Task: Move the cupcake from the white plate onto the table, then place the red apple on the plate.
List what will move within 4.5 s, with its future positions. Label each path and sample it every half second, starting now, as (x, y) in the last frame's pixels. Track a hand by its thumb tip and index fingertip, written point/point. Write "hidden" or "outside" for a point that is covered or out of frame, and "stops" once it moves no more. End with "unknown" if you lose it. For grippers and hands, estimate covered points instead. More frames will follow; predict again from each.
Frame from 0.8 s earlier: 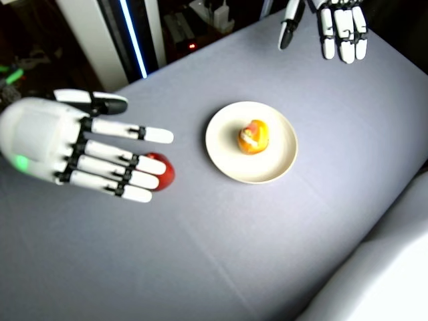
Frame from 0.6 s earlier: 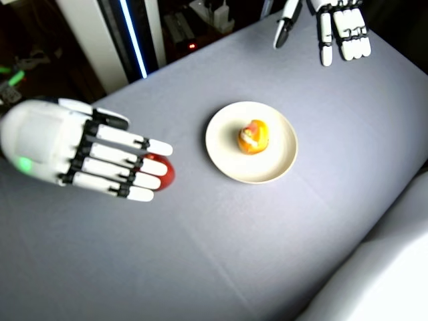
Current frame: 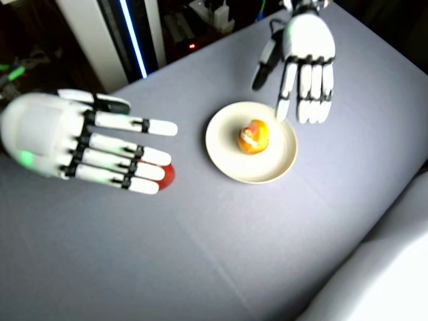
orange cupcake: (253, 137) (253, 136) (251, 130) (264, 110) (290, 87) (296, 82) stops
red apple: (156, 172) (156, 172) (156, 172) (156, 172) (156, 172) (156, 172) (156, 172) (156, 172) hidden (237, 144)
left robot hand: (128, 108)/(175, 129) (132, 103)/(181, 124) (132, 105)/(180, 126) (132, 106)/(178, 128) (134, 107)/(179, 130) (132, 107)/(178, 130) (132, 118)/(183, 140) (149, 147)/(202, 155) (220, 111)/(252, 111) (246, 120)/(269, 120)
right robot hand: (255, 88)/(280, 119) (241, 112)/(258, 152) (255, 113)/(262, 148) (274, 96)/(273, 129) (295, 72)/(298, 104) (295, 66)/(322, 91) (289, 63)/(338, 80) (287, 57)/(338, 66) (286, 56)/(337, 64) (288, 57)/(333, 65)

